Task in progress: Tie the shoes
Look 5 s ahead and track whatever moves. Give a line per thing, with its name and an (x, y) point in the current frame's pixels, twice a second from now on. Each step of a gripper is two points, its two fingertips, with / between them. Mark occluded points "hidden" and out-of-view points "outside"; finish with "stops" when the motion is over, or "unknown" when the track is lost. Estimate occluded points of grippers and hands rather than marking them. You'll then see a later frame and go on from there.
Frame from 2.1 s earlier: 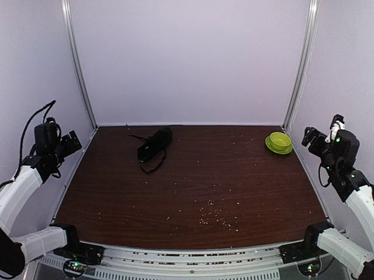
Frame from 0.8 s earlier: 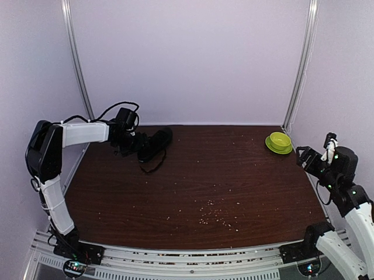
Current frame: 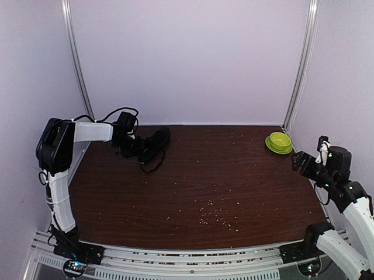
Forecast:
black lace-up shoe: (154, 146) (164, 165) (185, 173) (198, 157) (207, 152) (202, 149) (190, 143) (171, 152) (181, 191) (191, 199) (194, 199)
robot's left gripper: (142, 153)/(142, 153) (157, 180)/(158, 180) (167, 179)/(168, 179) (186, 157)/(187, 157) (186, 159)/(186, 158) (186, 159)/(186, 158) (169, 151)/(170, 151) (128, 143)/(128, 143) (159, 200)/(159, 200) (193, 204)/(206, 198) (150, 174)/(167, 168)
robot's right gripper: (291, 156)/(309, 164) (281, 164)/(298, 171) (237, 181)/(254, 183) (234, 166)/(248, 168) (211, 183)/(223, 177) (204, 180)/(210, 177) (212, 165)/(212, 165) (183, 155)/(183, 155) (208, 177)/(208, 177) (220, 178)/(220, 178) (235, 195)/(239, 194)

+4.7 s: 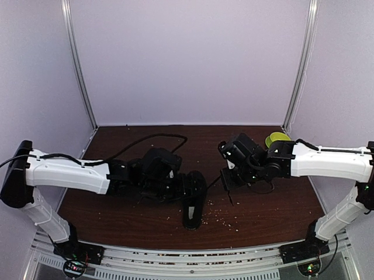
robot's left gripper: (187, 194)/(203, 188) (129, 165)/(146, 158) (108, 161)/(123, 153) (107, 174)/(120, 166) (108, 179)/(121, 170) (128, 185)/(142, 178) (163, 182)/(177, 176) (136, 176)/(151, 169) (124, 182)/(139, 175) (122, 186)/(137, 179) (123, 187)/(137, 179)
robot's right gripper: (224, 179)/(224, 179) (227, 193)/(243, 189) (177, 171)/(194, 165) (163, 187)/(174, 181) (167, 190)/(170, 188) (182, 185)/(182, 185) (205, 202)/(210, 200) (179, 179)/(190, 173) (174, 199)/(181, 190) (176, 205)/(180, 193) (177, 203)/(178, 197)

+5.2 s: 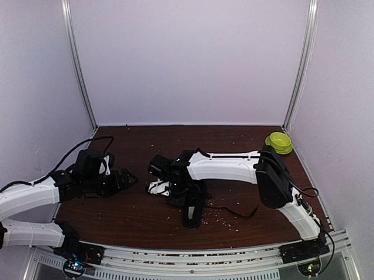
robot's left gripper: (123, 187)/(138, 180) (129, 182)/(142, 177) (171, 176)/(182, 181) (199, 166)/(209, 173) (210, 171)/(214, 174) (213, 174)/(213, 174) (196, 179)/(196, 179) (187, 175)/(187, 175) stops
robot's right gripper: (175, 201)/(175, 201) (167, 181)/(167, 181) (196, 145)/(196, 145) (210, 138)/(210, 138) (218, 131)/(218, 131) (223, 134)/(223, 134) (208, 158)/(208, 158) (212, 155)/(229, 158) (245, 193)/(262, 197) (246, 199)/(261, 205) (247, 205)/(259, 210)

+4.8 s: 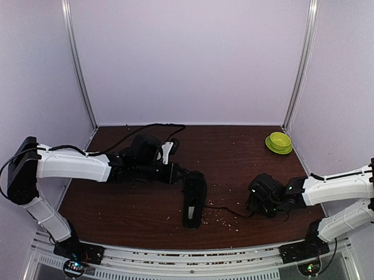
robot's left gripper: (186, 174)/(186, 174) (186, 175)/(186, 175) (185, 174)/(185, 174) (185, 175)/(185, 175) (186, 176)/(186, 176) (195, 177)/(195, 177) (201, 177)/(201, 177) (202, 178)/(203, 178) (205, 177)/(207, 178) (203, 178)/(207, 180) (201, 183)/(207, 186)
robot's right gripper: (247, 203)/(260, 208) (244, 206)/(253, 209) (242, 208)/(251, 210) (246, 211)/(250, 212) (252, 189)/(252, 189) (231, 140)/(231, 140) (219, 126)/(219, 126) stops

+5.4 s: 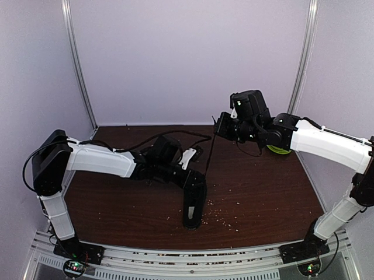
robot's left gripper: (200, 182)/(204, 184) (202, 181)/(206, 183) (205, 184)/(205, 184) (201, 184)/(201, 184) (198, 184)/(198, 184) (197, 180)/(197, 180) stops
robot's right gripper: (216, 126)/(216, 126) (216, 126)/(216, 126) (215, 126)/(215, 126) (203, 137)/(203, 137) (185, 144)/(200, 146) (210, 154)/(225, 158) (204, 171)/(216, 175) (200, 175)/(208, 178) (201, 176)/(204, 178) (203, 176)/(203, 176) (215, 152)/(215, 152)

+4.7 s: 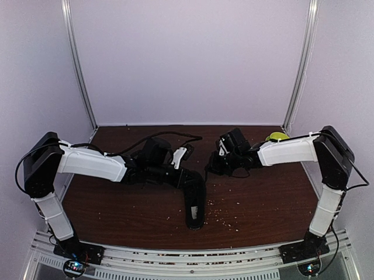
robot's left gripper: (197, 180)/(197, 180) (196, 180)/(197, 181) (196, 181)/(199, 182) (197, 184)/(203, 187) (200, 184)/(207, 186) (203, 184)/(207, 185) (205, 185)/(205, 185) (200, 182)/(200, 182) (198, 183)/(198, 183) stops
robot's right gripper: (206, 168)/(206, 168) (218, 147)/(218, 147) (218, 137)/(218, 137) (217, 130)/(217, 130) (217, 126)/(217, 126) (218, 124)/(218, 124) (219, 121)/(219, 121) (224, 130)/(224, 130) (197, 188)/(197, 188) (173, 231)/(176, 226) (193, 194)/(206, 184)

